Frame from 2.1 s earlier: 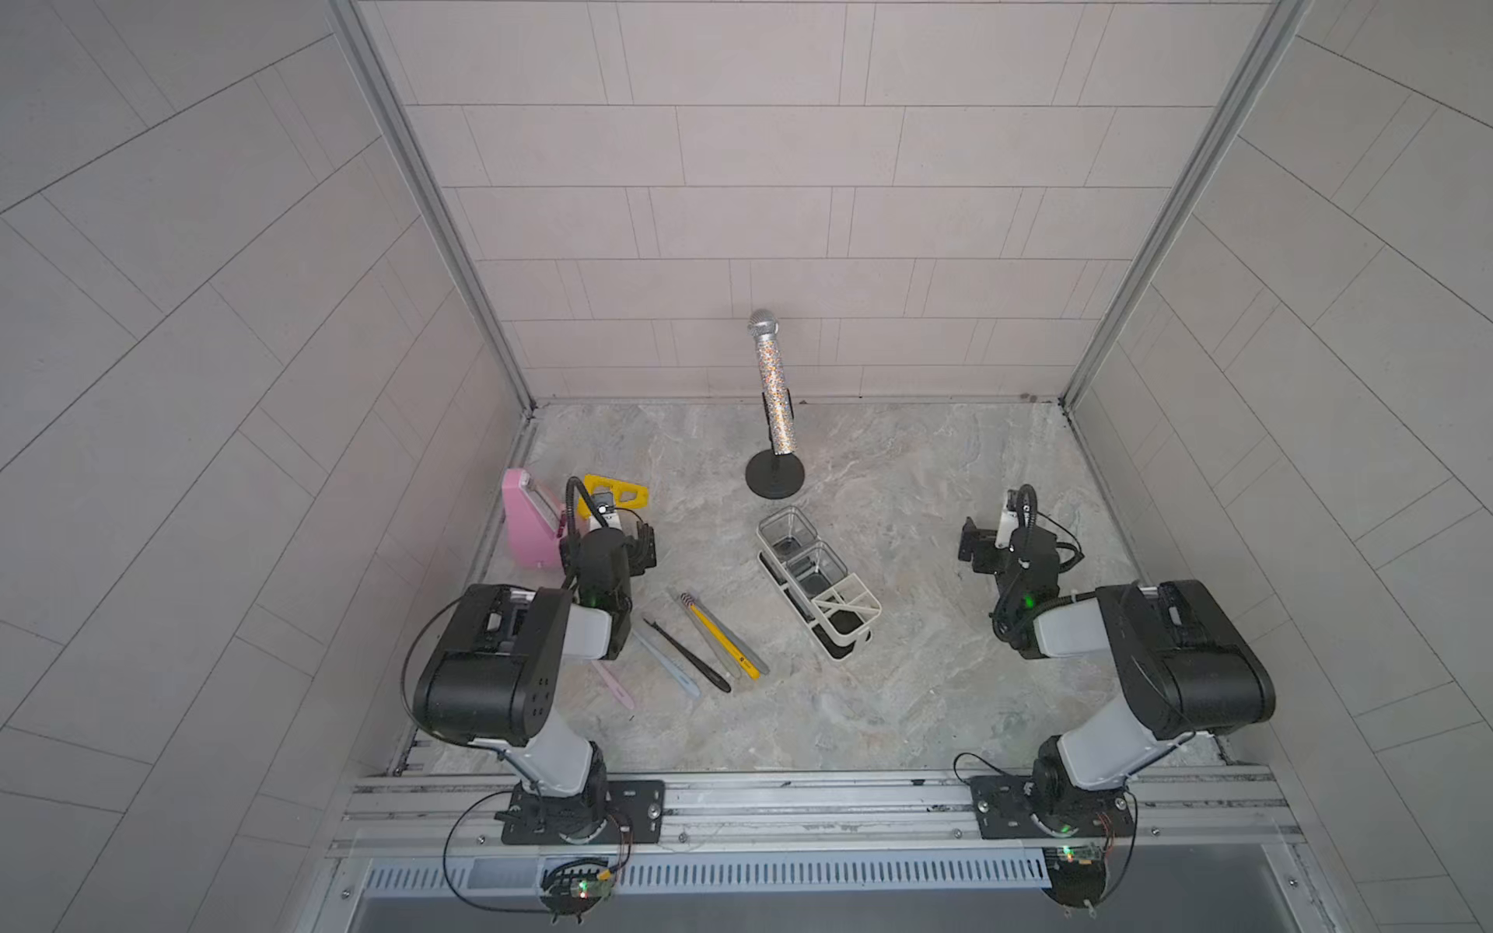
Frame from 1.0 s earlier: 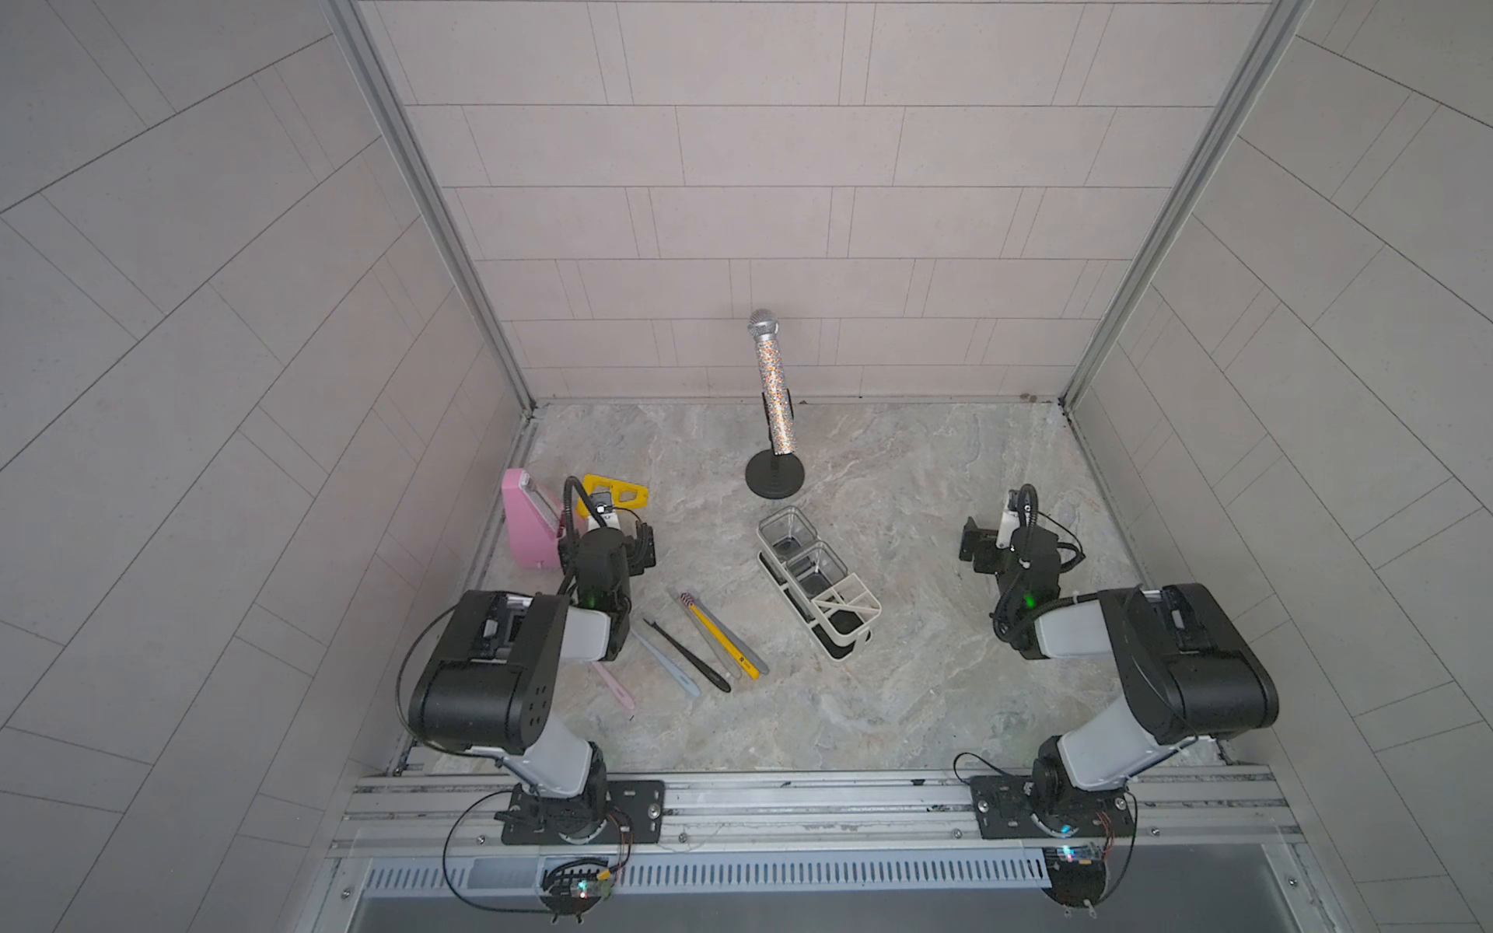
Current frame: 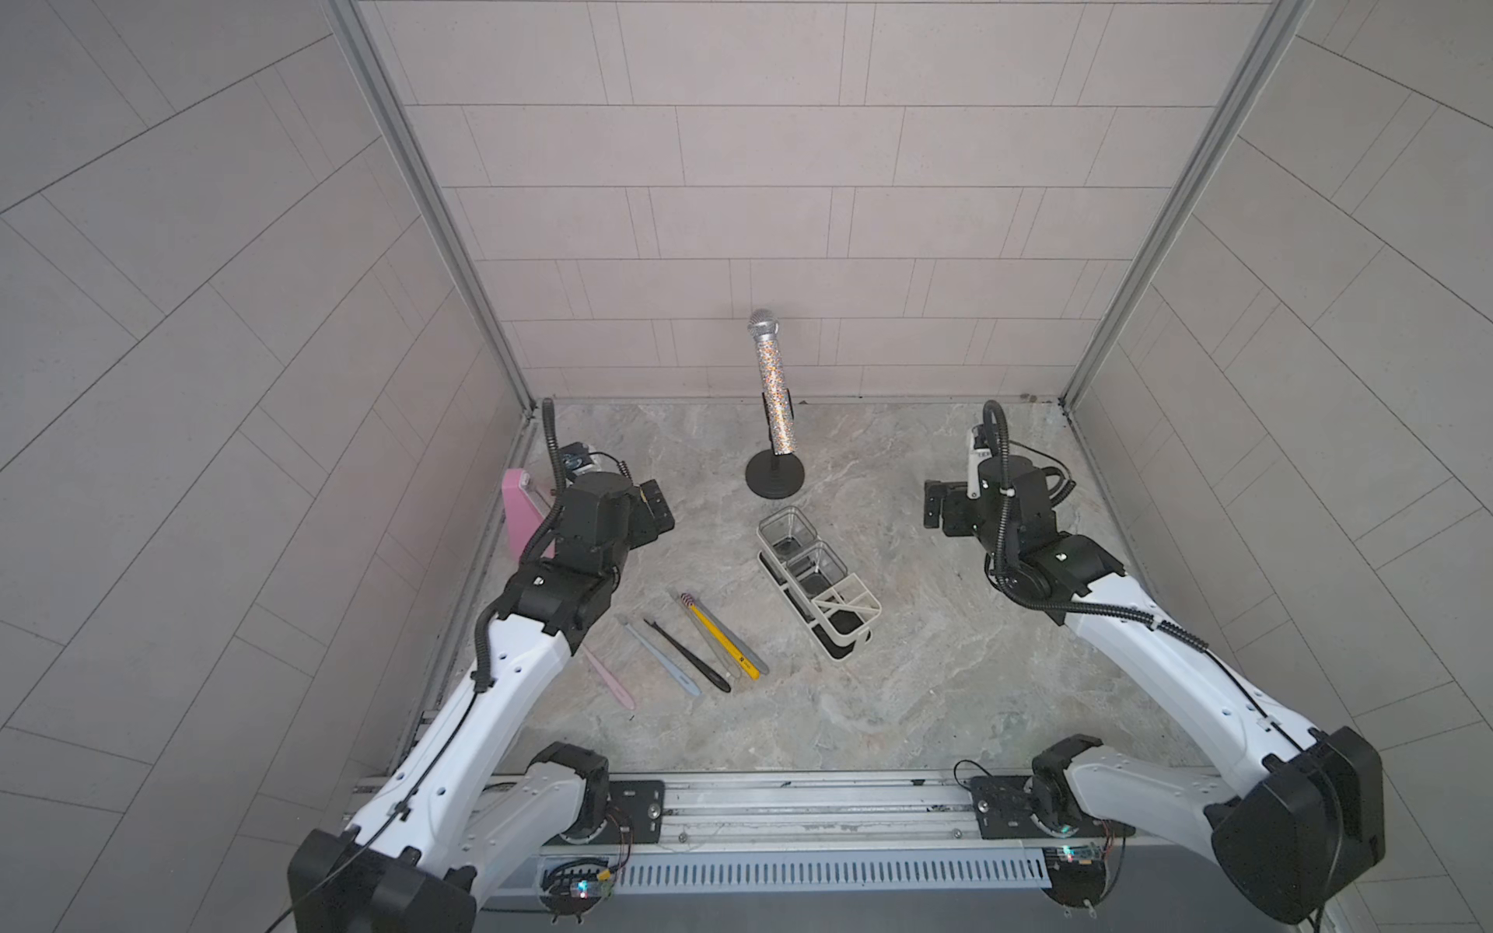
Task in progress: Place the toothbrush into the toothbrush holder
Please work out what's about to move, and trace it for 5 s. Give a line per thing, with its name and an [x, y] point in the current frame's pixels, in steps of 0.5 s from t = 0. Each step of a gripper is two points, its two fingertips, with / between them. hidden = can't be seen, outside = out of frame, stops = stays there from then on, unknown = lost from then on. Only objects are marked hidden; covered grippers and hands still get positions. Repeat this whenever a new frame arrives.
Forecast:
left gripper: [630, 492]/[658, 485] [656, 558]/[675, 583] [663, 565]/[683, 597] [645, 547]/[668, 575] [637, 541]/[662, 569] stops
right gripper: [926, 515]/[931, 487] [880, 587]/[868, 557] [830, 627]/[817, 601] [766, 652]/[749, 626] [737, 655]/[728, 630] [731, 644]/[736, 625] [729, 641]/[741, 626] stops

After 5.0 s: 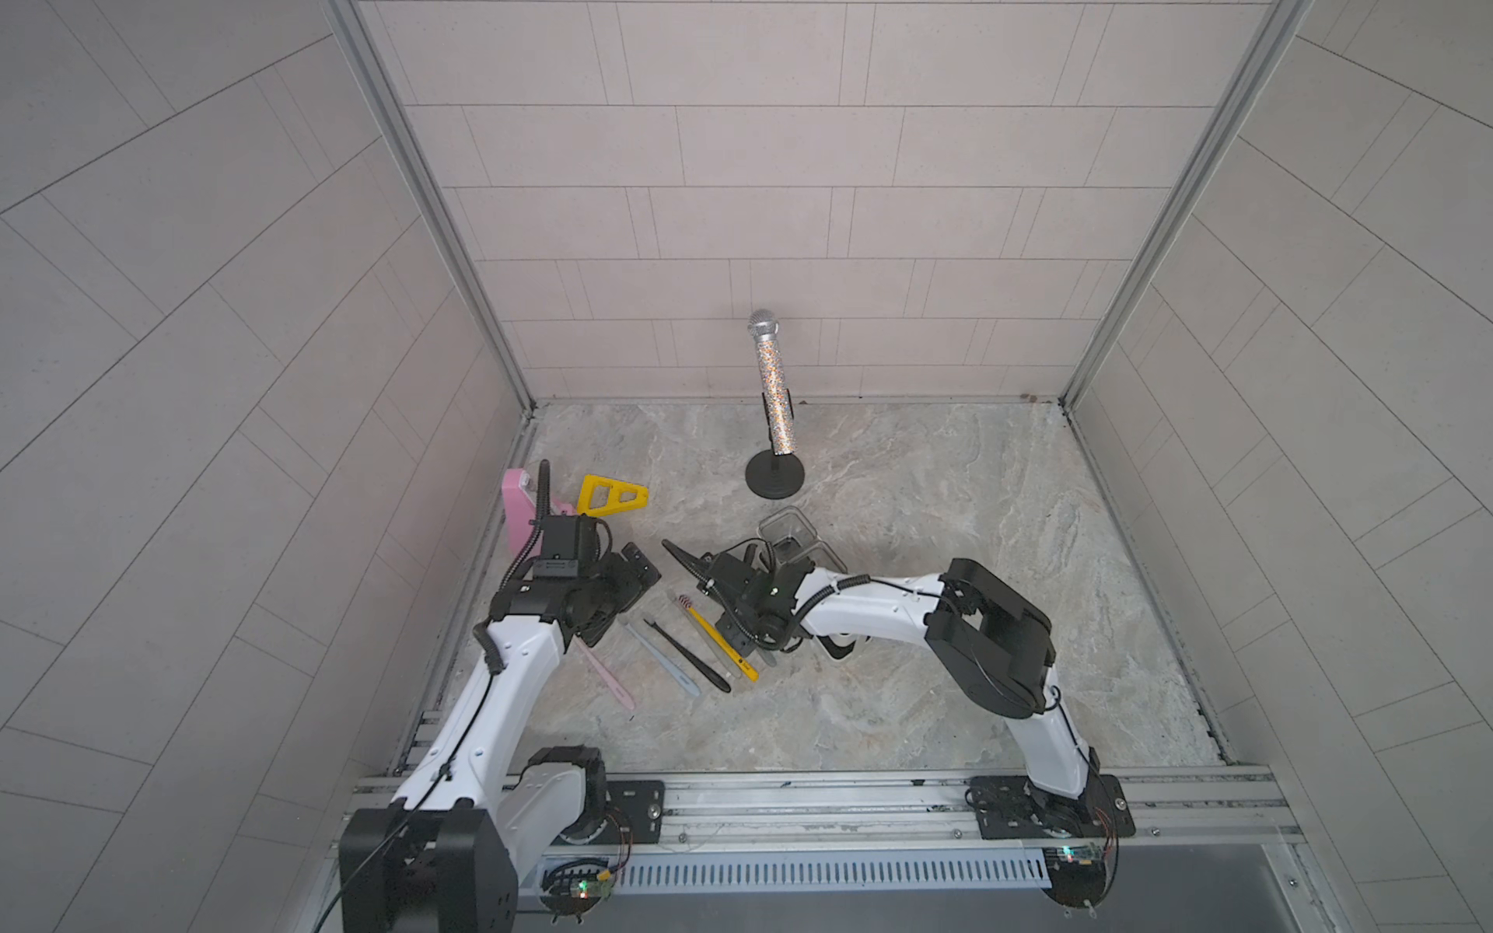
left gripper: [632, 546]/[660, 574] [634, 547]/[661, 575] [636, 548]/[662, 576] [637, 548]/[662, 576] [642, 548]/[667, 578] [651, 546]/[676, 574] [653, 546]/[679, 574] [664, 547]/[688, 576] [675, 547]/[697, 578] [686, 548]/[707, 581] [670, 546]/[693, 578]

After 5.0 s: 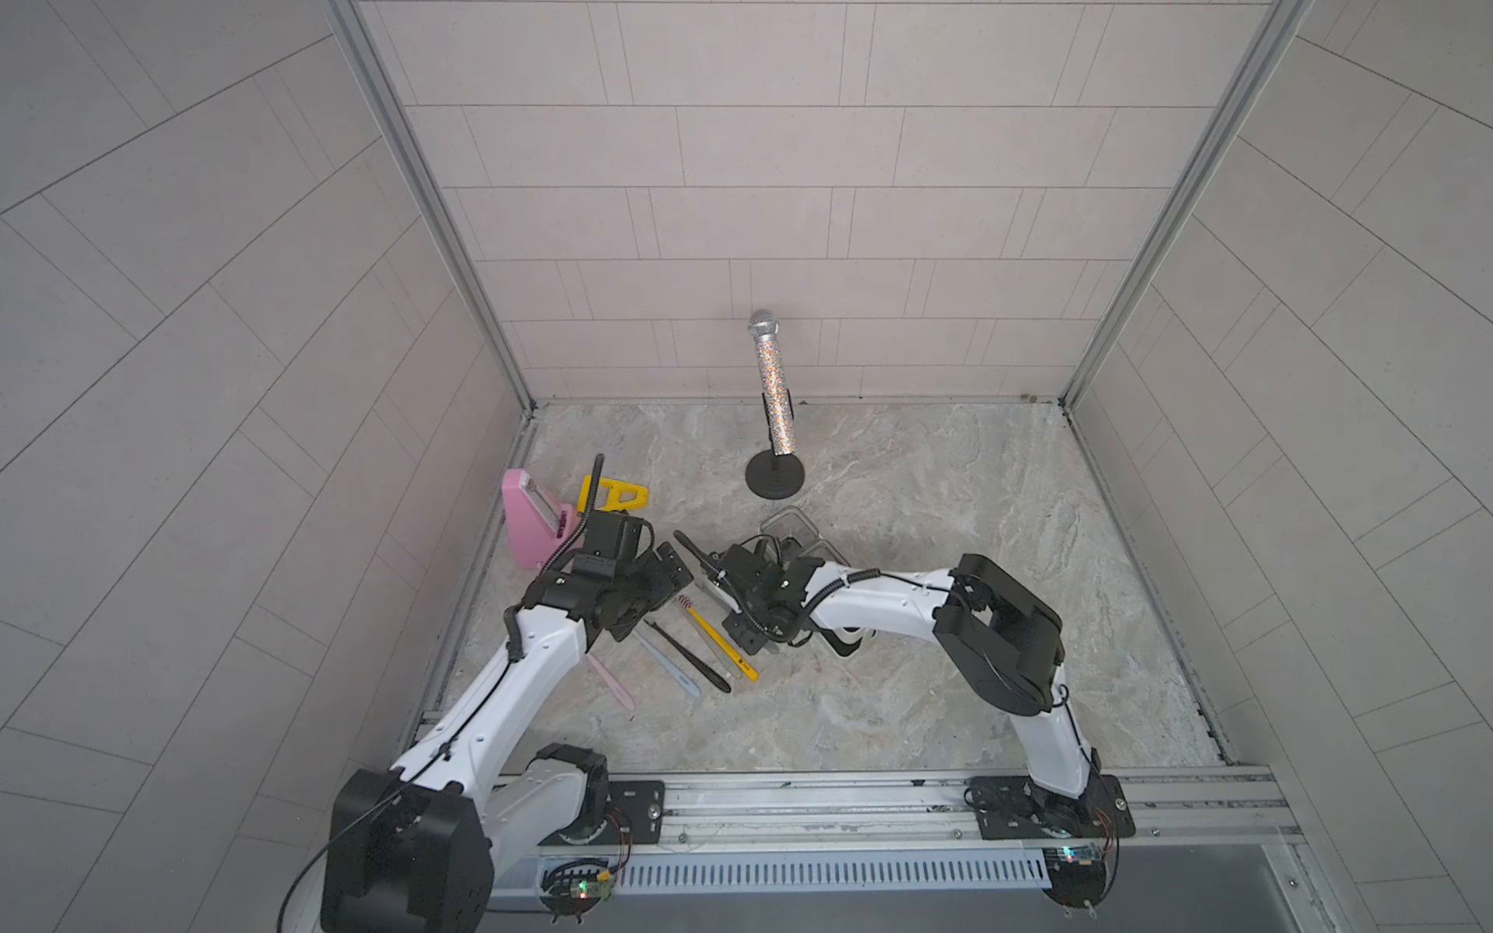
clear toothbrush holder with white frame: [821, 581] [821, 581] [821, 581] [821, 581] [821, 581] [821, 581] [821, 581] [821, 581] [821, 581] [807, 592] [793, 602]
left gripper: [669, 546]/[693, 578] [679, 546]/[700, 578] [688, 546]/[709, 576] [697, 547]/[718, 576] [703, 558]/[718, 578] [705, 575]/[711, 583] [702, 578]/[708, 582] [707, 576]/[714, 578] [735, 567]/[742, 570] [744, 567]/[753, 569] [758, 568]/[767, 571]
right gripper: [742, 630]/[749, 625] [742, 625]/[749, 620] [744, 625]/[751, 620] [740, 624]/[747, 619] [732, 626]/[739, 620] [725, 629]/[732, 617] [736, 624]/[738, 603] [789, 604]/[782, 584] [876, 591]/[869, 572] [859, 609]/[852, 592] [837, 622]/[831, 606]

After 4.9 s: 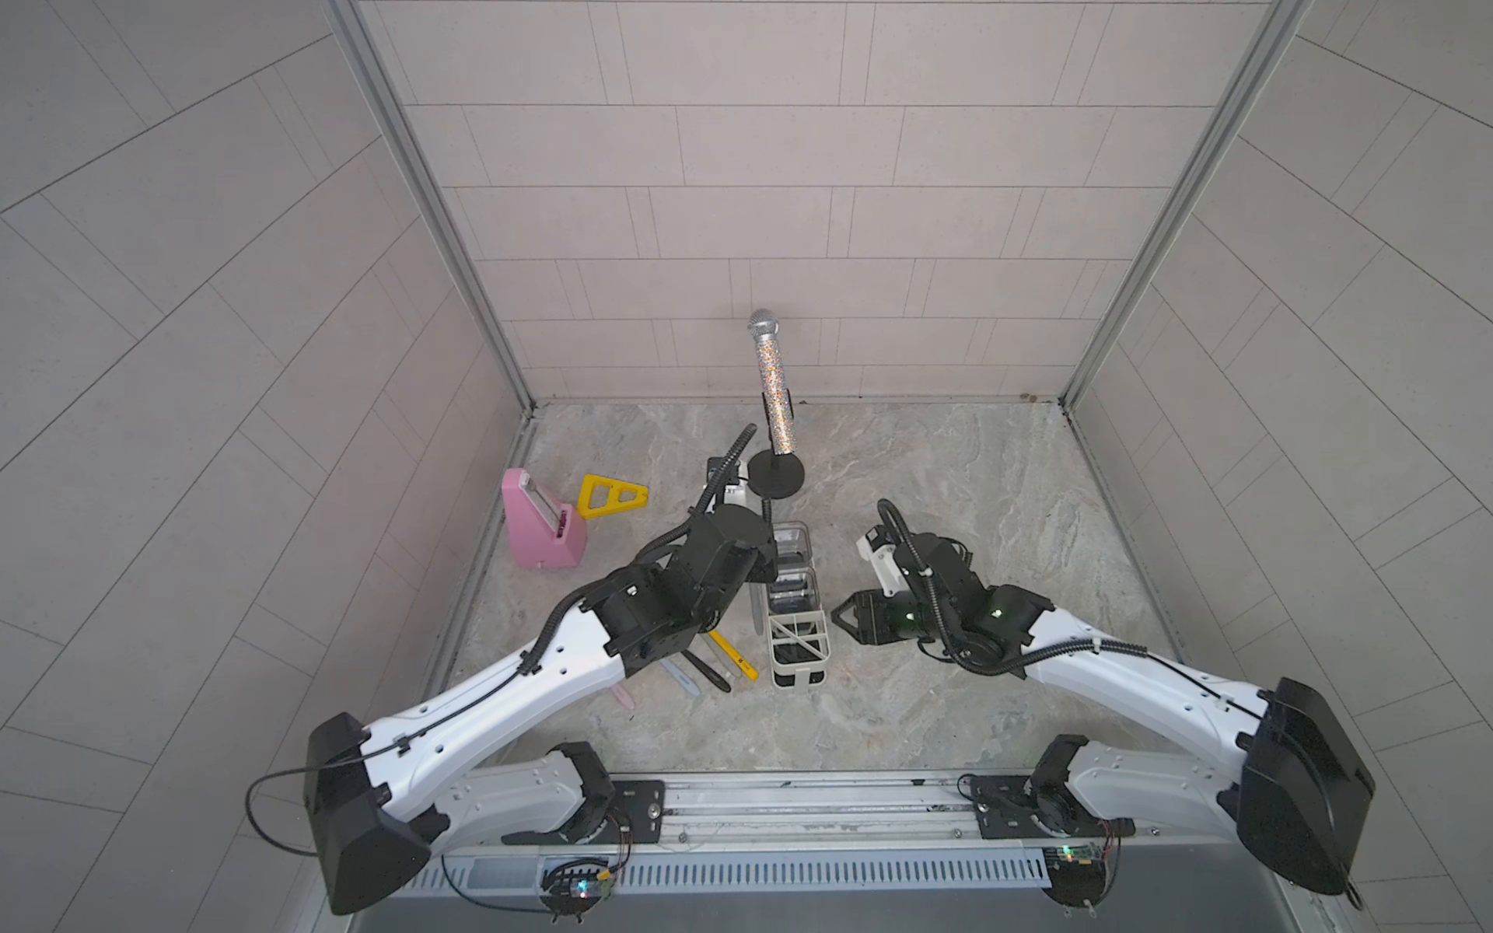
gray toothbrush: [756, 595] [786, 627] [805, 646] [786, 614] [789, 597] [798, 597] hidden hidden hidden hidden hidden
left gripper: [751, 567]/[761, 569] [800, 575]/[806, 579] [830, 580]/[833, 587] [790, 576]/[796, 582] [782, 568]/[792, 571] [801, 579]/[810, 582] [828, 606]/[837, 611] [828, 606]/[837, 611] [825, 599]/[834, 603] [820, 588]/[829, 590] [815, 589]/[826, 593]
right gripper: [837, 627]/[831, 611] [836, 587]/[837, 572] [837, 559]/[844, 545] [845, 580]/[852, 567] [857, 599]/[867, 587] [864, 605]/[873, 593] stops

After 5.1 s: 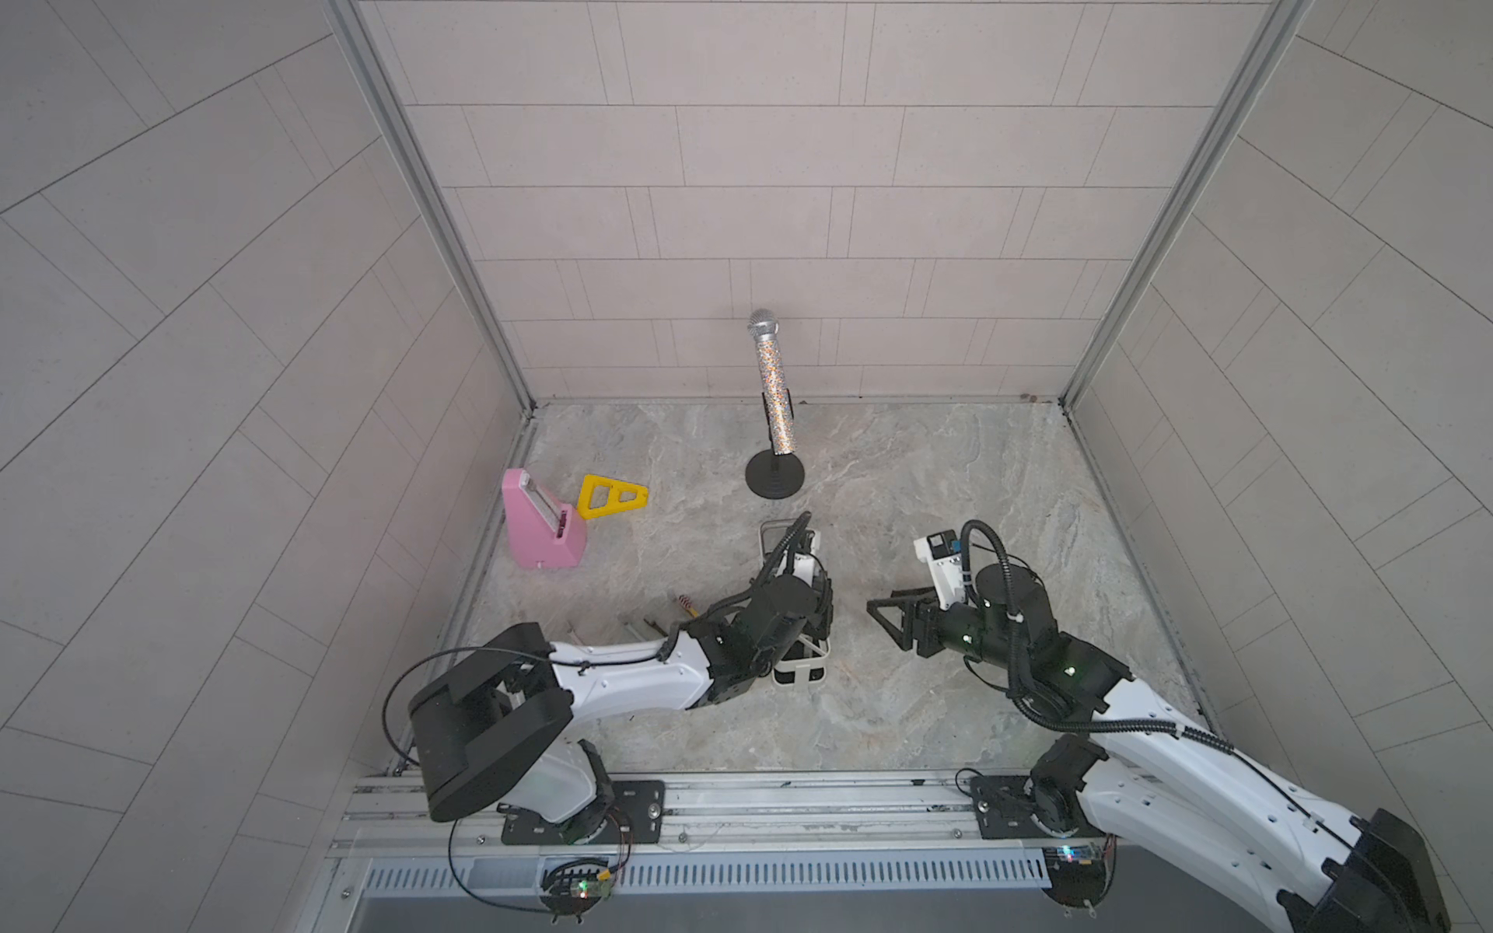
left gripper: [814, 590]/[826, 595] [793, 571]/[826, 576] [793, 567]/[828, 571] [698, 534]/[723, 550] [627, 550]/[652, 572] [600, 570]/[628, 592] stops
right gripper: [868, 609]/[877, 597] [868, 609]/[877, 597] [875, 611]/[887, 599] [836, 629]/[848, 611] [752, 677]/[743, 656] [716, 675]/[707, 650] [712, 649]/[721, 631] [710, 646]/[725, 629] [711, 647]/[725, 632] [717, 640]/[725, 632] [713, 634]/[720, 628]

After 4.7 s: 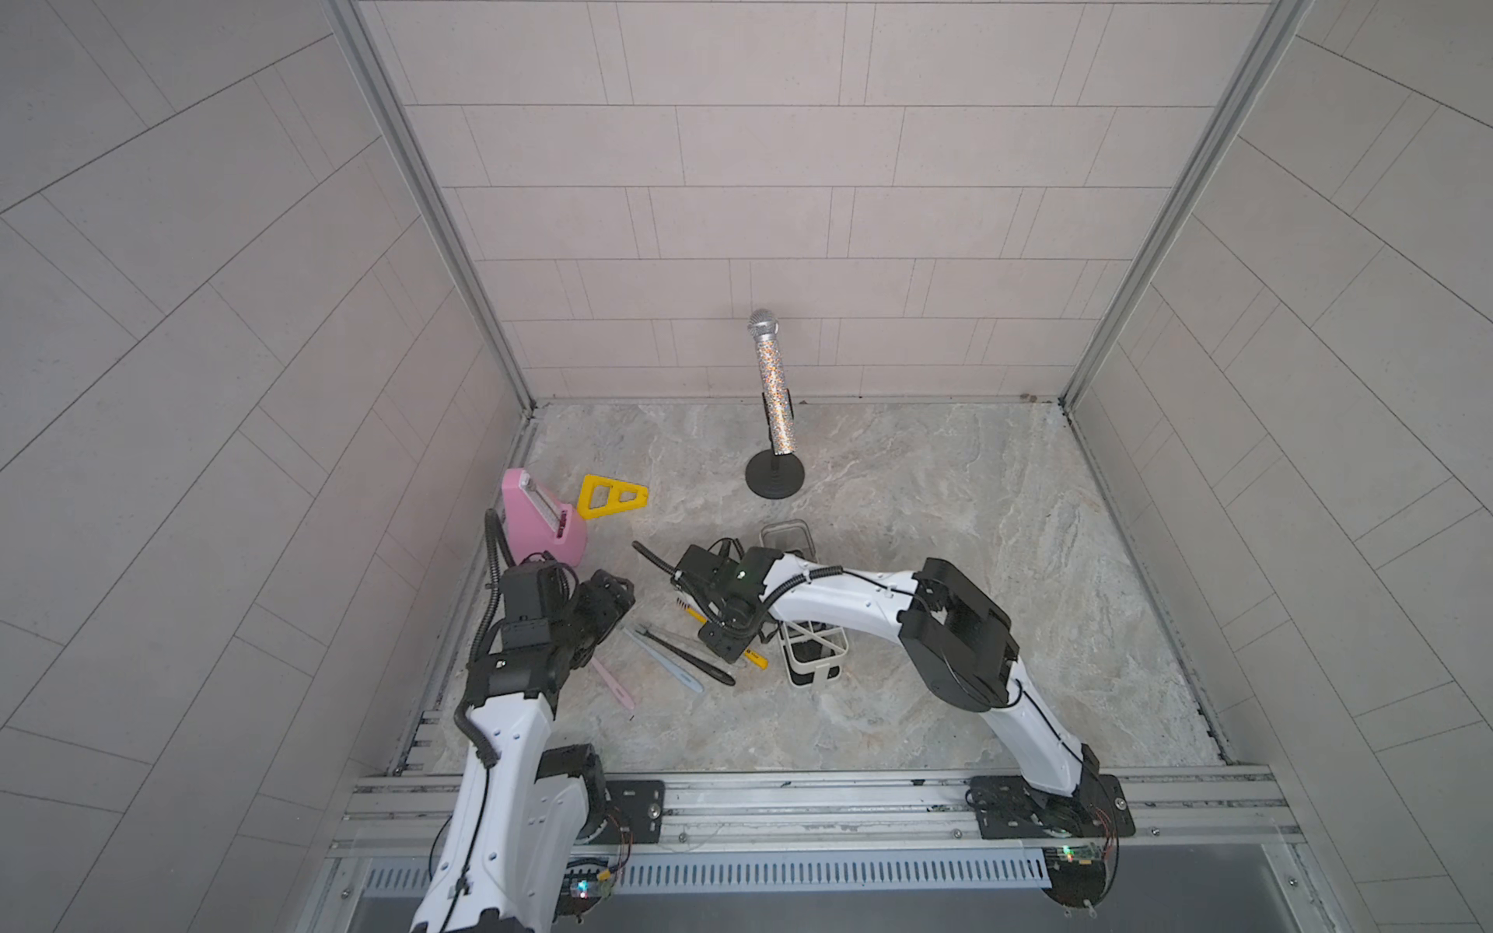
yellow toothbrush: [721, 634] [709, 625] [702, 616] [695, 627] [690, 632] [685, 633] [720, 614] [759, 598] [784, 591] [809, 584] hidden
left gripper: [602, 576]/[632, 597] [606, 567]/[637, 585] [649, 562]/[676, 585] [656, 564]/[674, 588] [656, 586]/[666, 596] [656, 593]/[662, 598] [703, 578]/[711, 582] [752, 569]/[762, 571] [782, 568]/[791, 571] [811, 567]/[820, 571] [827, 569]/[836, 575]
right gripper: [719, 639]/[725, 632] [709, 630]/[716, 625] [702, 623]/[709, 616] [693, 630]/[700, 623] [686, 635]/[693, 621] [695, 637]/[695, 619] [804, 600]/[796, 580] [879, 585]/[869, 564] [891, 599]/[882, 579] [903, 613]/[896, 594] [905, 616]/[898, 597]

